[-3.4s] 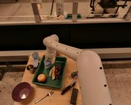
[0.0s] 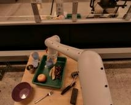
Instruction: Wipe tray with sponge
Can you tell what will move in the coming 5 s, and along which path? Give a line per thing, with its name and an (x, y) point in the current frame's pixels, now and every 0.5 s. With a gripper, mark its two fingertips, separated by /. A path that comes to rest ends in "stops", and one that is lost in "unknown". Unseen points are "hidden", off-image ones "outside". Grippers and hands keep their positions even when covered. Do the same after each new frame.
blue sponge: (50, 63) (50, 64) (47, 64) (47, 67) (46, 70) (48, 66) (50, 61) (47, 64) (49, 67) (50, 64) (49, 63)
pale yellow banana: (52, 73) (52, 73) (52, 73) (52, 73) (53, 76) (52, 75) (52, 73) (52, 73) (52, 75) stops
robot's right gripper: (52, 62)/(52, 62) (53, 62)/(52, 62) (50, 63)/(49, 63) (49, 66)/(49, 65) (49, 69)/(48, 69) (51, 65)/(50, 64) (52, 60)/(51, 60) (49, 63)/(48, 63) (51, 66)/(50, 65) (54, 64)/(53, 63) (50, 61)/(50, 61)

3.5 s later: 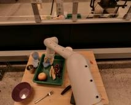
blue sponge: (47, 64) (49, 67) (50, 64) (49, 63) (47, 64) (47, 67) (53, 65) (52, 61) (47, 62) (45, 66) (50, 67)
robot's right gripper: (49, 63)/(48, 63) (51, 66)/(50, 65) (54, 64)/(53, 63) (50, 61)/(50, 61) (48, 63)/(48, 63) (49, 65)/(49, 65) (55, 63)/(55, 63) (55, 60)/(54, 60) (48, 61)/(48, 61) (48, 65)/(47, 64) (53, 67)/(52, 67)

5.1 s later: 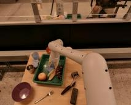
blue sponge: (51, 68) (50, 64) (45, 63) (45, 67) (47, 68) (49, 63) (48, 60) (46, 62) (45, 64) stops
pale yellow banana: (52, 75) (51, 72) (51, 72) (51, 72) (51, 72) (52, 69) (52, 68) stops
robot's right gripper: (54, 66)/(53, 66) (53, 63)/(52, 62) (47, 62)/(47, 62) (47, 66)/(46, 65) (52, 67)/(51, 67) (52, 61)/(52, 61) (50, 59)/(50, 59) (49, 62)/(49, 62) stops

